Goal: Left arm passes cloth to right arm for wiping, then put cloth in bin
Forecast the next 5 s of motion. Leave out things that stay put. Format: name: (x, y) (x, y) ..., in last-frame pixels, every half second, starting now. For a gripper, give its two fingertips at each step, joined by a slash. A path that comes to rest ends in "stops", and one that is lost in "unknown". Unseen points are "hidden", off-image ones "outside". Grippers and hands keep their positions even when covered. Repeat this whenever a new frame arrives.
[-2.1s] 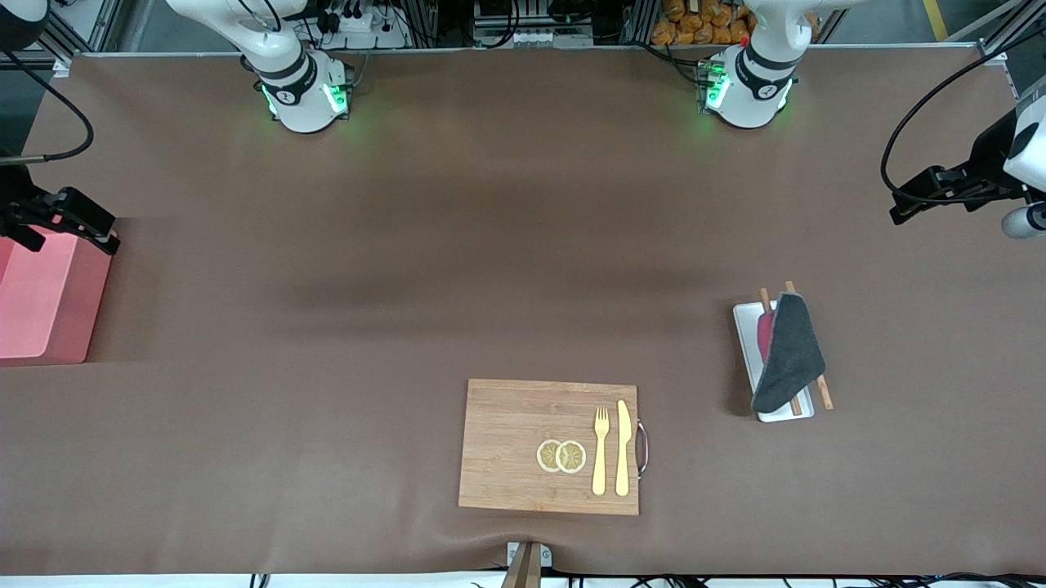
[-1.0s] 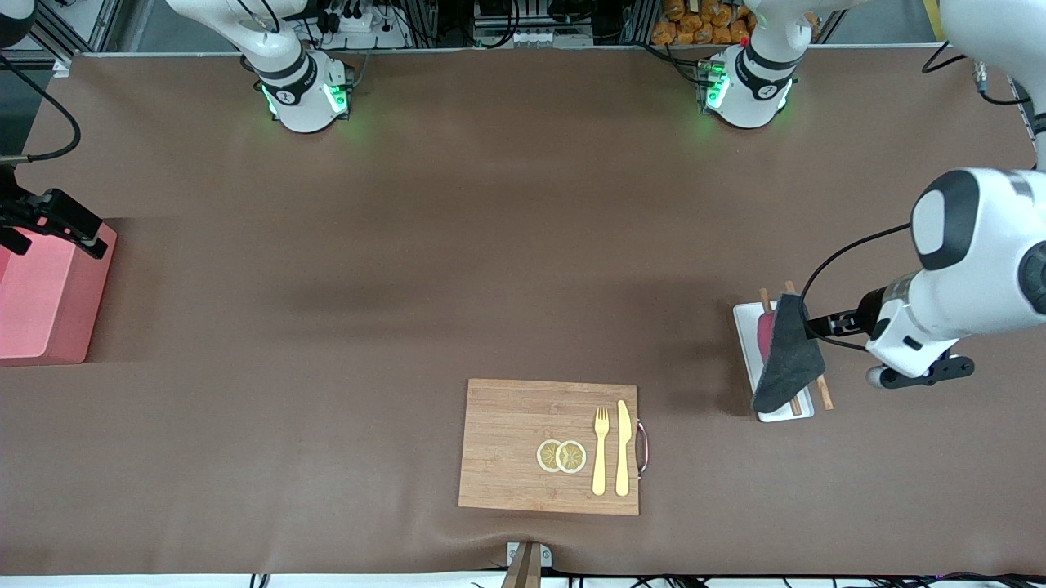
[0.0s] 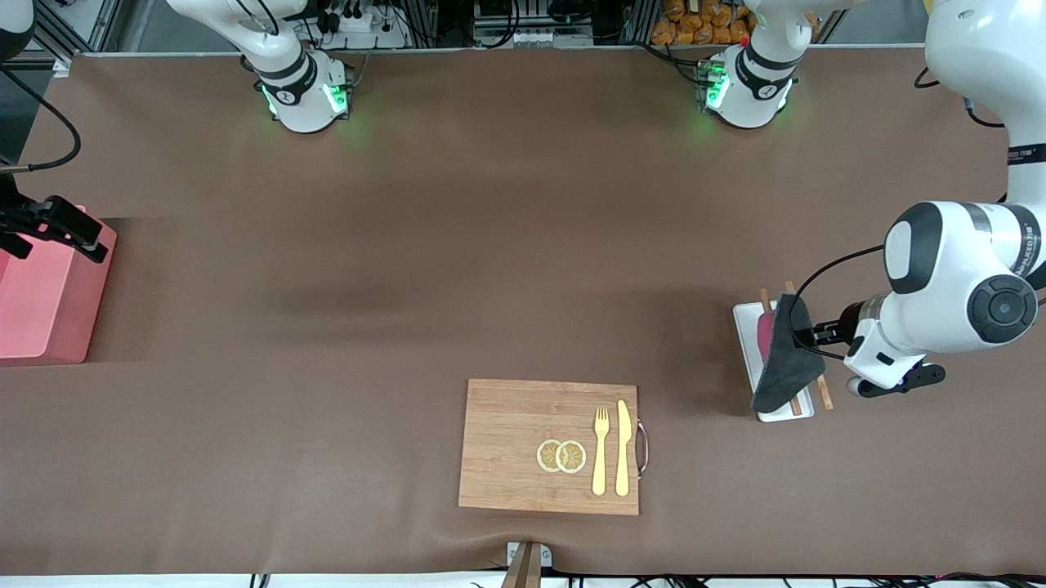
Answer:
grey and pink cloth: (788, 353) (788, 353) (788, 353) (788, 353) (788, 353) (789, 353) (789, 353) (785, 350) (711, 336) (583, 300) (468, 285)
robot's left gripper: (798, 339)/(845, 328) (795, 342)/(832, 334) (800, 342)/(826, 336) (801, 341)/(823, 336) (800, 341)/(820, 336) (804, 341)/(814, 339) (810, 341)/(811, 341) (796, 343)/(798, 342) (716, 323)/(717, 323) (578, 285)/(580, 285) (464, 273)/(465, 272)
robot's right gripper: (31, 254)/(101, 257) (35, 256)/(104, 260) (36, 255)/(105, 259) (39, 255)/(107, 259) (46, 252)/(113, 256) (43, 252)/(110, 257) (41, 251)/(108, 256) (78, 228)/(135, 249) (154, 202)/(198, 236) (265, 199)/(293, 243) (352, 226)/(376, 273)

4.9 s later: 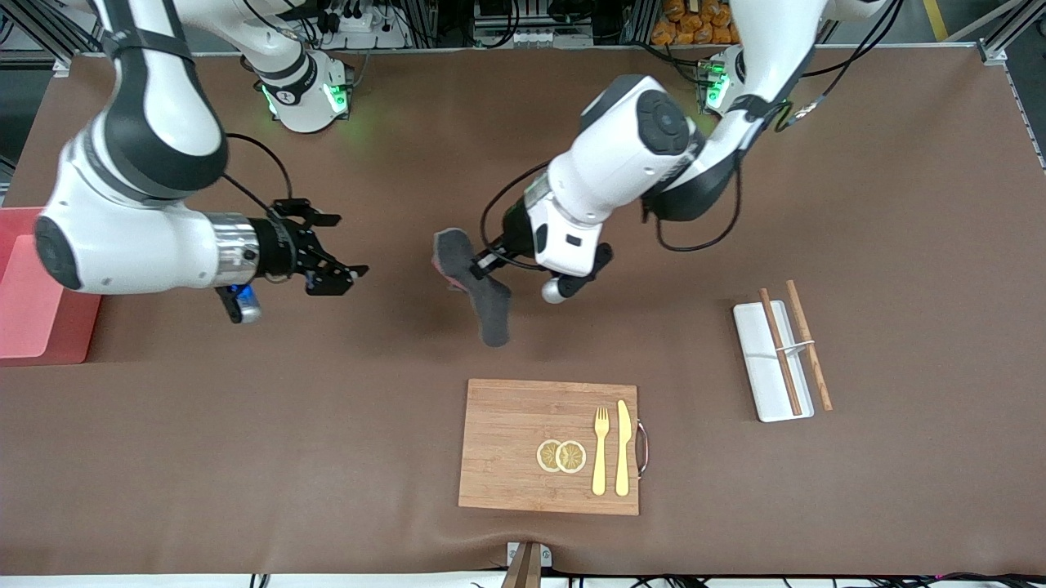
grey and pink cloth: (474, 284) (435, 292) (423, 290) (422, 289) (412, 295) (363, 315) (330, 326) (298, 336) (195, 338) (145, 341) (221, 348)
robot's left gripper: (475, 272)/(476, 271) (432, 286)/(433, 285) (421, 285)/(422, 283) (421, 294)/(427, 286) (458, 313)/(483, 279) (622, 336)/(659, 301) (746, 329)/(796, 304) (816, 284)/(875, 265) (875, 245)/(940, 231) (888, 226)/(955, 214) (881, 225)/(947, 214)
robot's right gripper: (340, 221)/(365, 268) (391, 243)/(409, 292) (410, 259)/(423, 295) (417, 277)/(418, 280) (404, 283)/(405, 286) (340, 305)/(342, 307) (349, 321)/(350, 323) (277, 327)/(279, 328) (155, 328)/(158, 329) (100, 344)/(103, 344) (198, 344)/(200, 345)

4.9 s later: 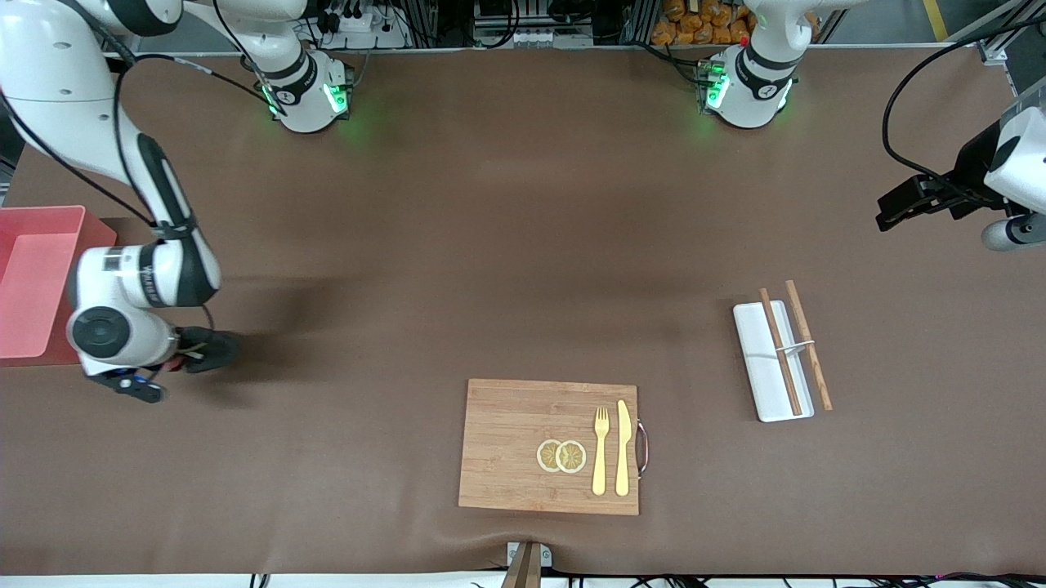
grey and pink cloth: (209, 348) (288, 347) (379, 340) (313, 340) (180, 332) (56, 288) (15, 279) (21, 293) (26, 304) stops
robot's right gripper: (180, 345)/(183, 346) (266, 340)/(268, 341) (366, 325)/(367, 327) (290, 332)/(292, 334) (155, 331)/(158, 333) outside outside outside outside outside/(56, 291) (87, 299)/(146, 302)

